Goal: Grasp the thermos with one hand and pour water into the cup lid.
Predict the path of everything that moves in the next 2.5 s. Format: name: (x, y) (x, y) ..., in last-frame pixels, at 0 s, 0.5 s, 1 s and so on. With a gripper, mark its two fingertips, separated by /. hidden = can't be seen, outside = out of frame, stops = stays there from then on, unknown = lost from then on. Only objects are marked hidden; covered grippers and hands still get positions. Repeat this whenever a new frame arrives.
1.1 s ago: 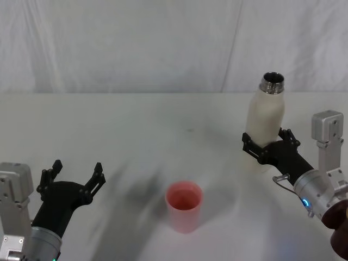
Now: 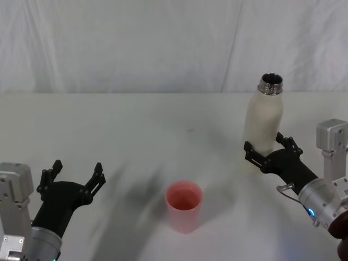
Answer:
robot's right gripper: (246, 141)/(274, 133) (253, 143)/(282, 135) (268, 141)/(298, 133) (274, 142)/(306, 135) (260, 155)/(294, 147) (257, 162)/(291, 151)

